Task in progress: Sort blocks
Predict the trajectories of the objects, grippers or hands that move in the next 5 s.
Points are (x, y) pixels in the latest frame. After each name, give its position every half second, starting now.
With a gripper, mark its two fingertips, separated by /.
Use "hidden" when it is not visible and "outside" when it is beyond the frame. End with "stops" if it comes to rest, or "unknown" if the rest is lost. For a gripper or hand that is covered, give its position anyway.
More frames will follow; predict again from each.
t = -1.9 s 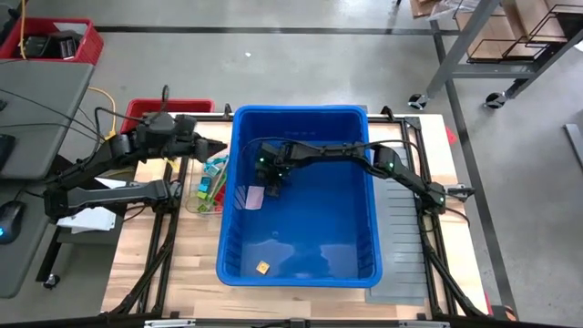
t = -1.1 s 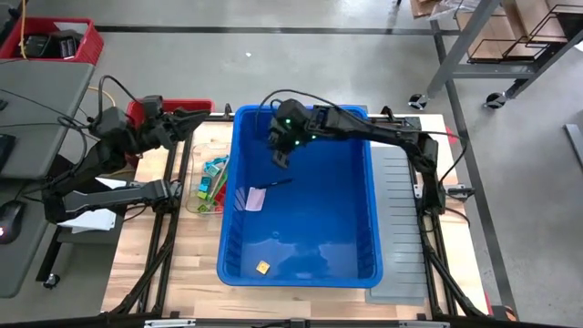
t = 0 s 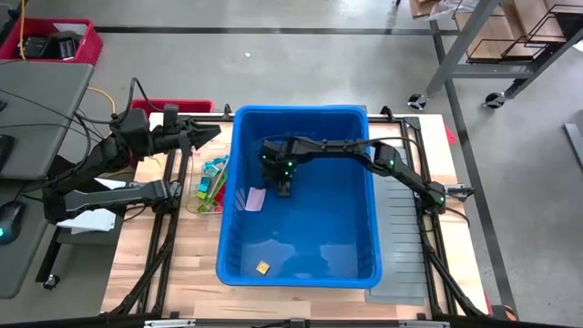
blue plastic bin: (300, 195) (300, 195) (300, 200) (301, 200) (301, 200) (301, 200) (301, 200) (307, 202) stops
black pen: (273, 184) (272, 188) hidden (273, 193) (273, 193) (273, 193) hidden hidden hidden hidden (213, 169)
pale pink card: (255, 199) (255, 200) (256, 203) (256, 203) (256, 203) (256, 203) (255, 203) (261, 223) (268, 250) stops
robot's left gripper: (220, 127)/(221, 131) (219, 127)/(220, 130) (193, 108)/(189, 113) (189, 101)/(185, 105) (252, 144)/(254, 150) (273, 175)/(271, 187) (278, 188)/(275, 199) (276, 196)/(274, 203) (288, 197)/(288, 198) (259, 139)/(259, 140) (215, 168)/(216, 168)
robot's right gripper: (281, 194)/(281, 185) (281, 196)/(281, 195) (279, 178)/(279, 178) (275, 136)/(275, 136) (290, 134)/(290, 134) (323, 106)/(323, 106) (325, 108)/(325, 108) (325, 109)/(325, 109) (325, 108)/(325, 108) (333, 96)/(333, 96) (333, 94)/(333, 94)

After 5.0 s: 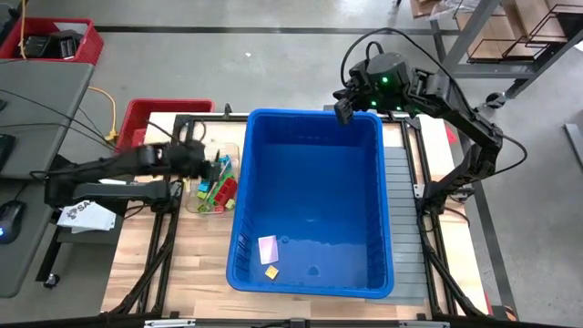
blue plastic bin: (312, 203) (312, 203) (312, 203) (312, 203) (313, 204) (315, 204) (320, 206) (326, 207) stops
black pen: (213, 169) (215, 173) (217, 177) (219, 180) (219, 180) (219, 180) (219, 180) (219, 180) (219, 180) (214, 172) (211, 171)
pale pink card: (268, 250) (268, 250) (268, 250) (268, 250) (270, 251) (271, 253) (276, 257) (278, 265) (278, 270) (298, 228) (270, 166)
small yellow square block: (271, 272) (271, 272) (271, 272) (272, 273) (274, 274) (276, 276) (282, 280) (288, 283) (292, 284) (295, 280) (296, 279)
clear tub of colourful blocks: (213, 179) (213, 179) (213, 179) (213, 179) (213, 179) (213, 179) (213, 179) (213, 179) (213, 179) (209, 171) (207, 169)
robot's left gripper: (215, 168)/(216, 168) (213, 176)/(221, 178) (220, 185)/(223, 190) (219, 227)/(219, 227) (222, 246)/(222, 246) (237, 256)/(237, 256) (250, 260)/(250, 260) (256, 253)/(256, 253) (259, 248)/(259, 248) (252, 219)/(252, 219) (228, 158)/(228, 158)
robot's right gripper: (333, 94)/(333, 94) (334, 95)/(334, 95) (316, 164)/(316, 164) (295, 226)/(295, 226) (276, 240)/(276, 240) (279, 239)/(283, 237) (281, 249)/(289, 246) (277, 259)/(285, 256) (273, 264)/(275, 264) (296, 235)/(296, 235) (275, 159)/(275, 159)

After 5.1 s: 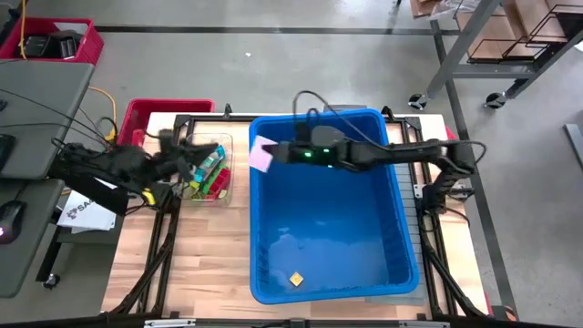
blue plastic bin: (329, 205) (329, 205) (324, 201) (322, 200) (322, 200) (322, 200) (322, 200) (322, 200) (321, 200) (316, 200) (302, 204)
pale pink card: (262, 153) (213, 155) (218, 161) (222, 167) stops
small yellow square block: (296, 279) (296, 279) (288, 271) (286, 269) (286, 269) (286, 269) (286, 269) (286, 269) (285, 269) (281, 271) (271, 277)
robot's left gripper: (220, 147)/(220, 147) (196, 129)/(196, 129) (197, 130)/(197, 130) (200, 132)/(200, 132) (210, 158)/(210, 158) (226, 181)/(226, 181) (233, 186)/(233, 186) (233, 179)/(233, 179) stops
robot's right gripper: (264, 149)/(264, 149) (215, 148)/(215, 148) (211, 144)/(217, 145) (206, 118)/(210, 117) (260, 109)/(262, 104) (340, 106)/(341, 106) (360, 160)/(360, 160) (407, 199)/(407, 199) (404, 169)/(404, 169) (383, 161)/(383, 161) (372, 151)/(372, 151)

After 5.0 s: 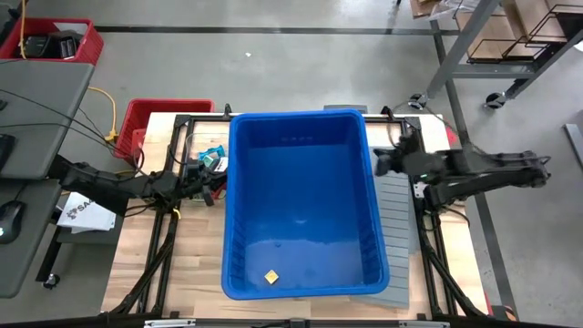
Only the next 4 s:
robot's right gripper: (372, 151)/(372, 151) (386, 166)/(386, 166) (369, 189)/(369, 189) stops

